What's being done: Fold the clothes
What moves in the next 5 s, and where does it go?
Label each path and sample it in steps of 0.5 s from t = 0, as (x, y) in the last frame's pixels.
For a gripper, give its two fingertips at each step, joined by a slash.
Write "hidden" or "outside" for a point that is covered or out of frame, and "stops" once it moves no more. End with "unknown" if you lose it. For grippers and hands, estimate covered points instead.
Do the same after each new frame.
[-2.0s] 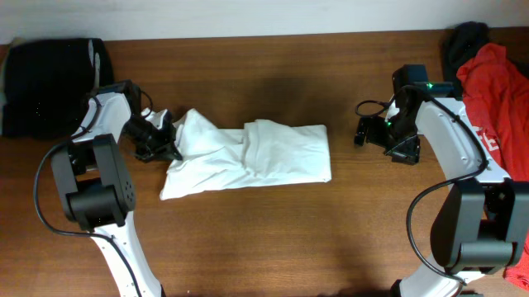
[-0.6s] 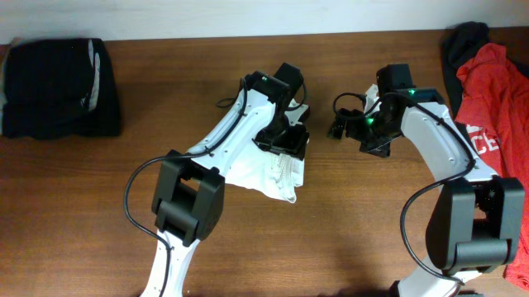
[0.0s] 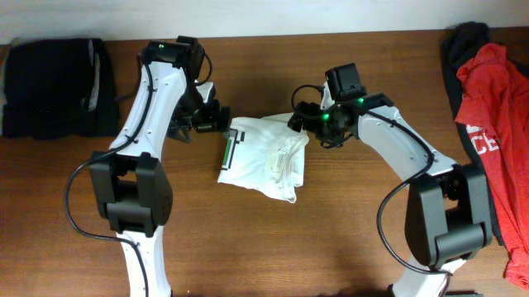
white t-shirt: (265, 156) (265, 156) (265, 155) (274, 144) (276, 142) (280, 143) (285, 143) (292, 142) (293, 142) (290, 139) (252, 120)
robot's left gripper: (192, 140)/(229, 136) (192, 140)/(229, 136) (193, 138)/(230, 135) (192, 138)/(229, 134) (192, 138)/(229, 134) (192, 138)/(229, 135) (192, 138)/(229, 134) (201, 135)/(237, 132) (241, 140)/(269, 139) (259, 135)/(279, 134) (232, 121)/(233, 121)
robot's right gripper: (290, 124)/(317, 135) (293, 127)/(317, 136) (301, 134)/(301, 134) (311, 109)/(313, 110) (280, 131)/(307, 133) (292, 139)/(313, 141) (312, 141)/(314, 141) (310, 119)/(346, 125) (337, 110)/(370, 123) stops

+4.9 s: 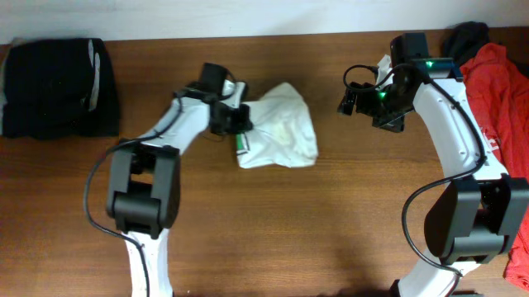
white t-shirt: (279, 130) (148, 80) (81, 64) (59, 74) (55, 77) stops
robot's left gripper: (255, 127)/(255, 127) (119, 73)/(120, 73) (51, 52)/(52, 52) outside/(15, 73) (25, 75)/(27, 74) (20, 32)/(53, 11) (33, 70)/(73, 48) (93, 167)/(142, 163) (113, 183)/(156, 176) stops
robot's right gripper: (339, 110)/(373, 123) (339, 109)/(373, 122) (340, 109)/(373, 122) (334, 109)/(368, 123) (327, 122)/(362, 134) (345, 134)/(386, 146) (376, 212)/(413, 219) (377, 205)/(412, 215) (377, 205)/(412, 215) (379, 228)/(414, 229) (381, 194)/(418, 194)

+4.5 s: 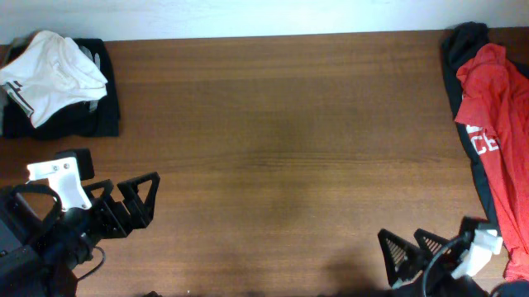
robot's left gripper: (113, 183)/(155, 176) (113, 183)/(156, 176) (113, 183)/(155, 176) (113, 183)/(155, 176) (113, 183)/(155, 176) (113, 183)/(156, 176) (144, 172)/(192, 187) (145, 184)/(184, 184) (128, 192)/(172, 187) stops
robot's right gripper: (379, 228)/(414, 229) (381, 194)/(418, 194) (370, 174)/(413, 170) (375, 177)/(417, 178) stops

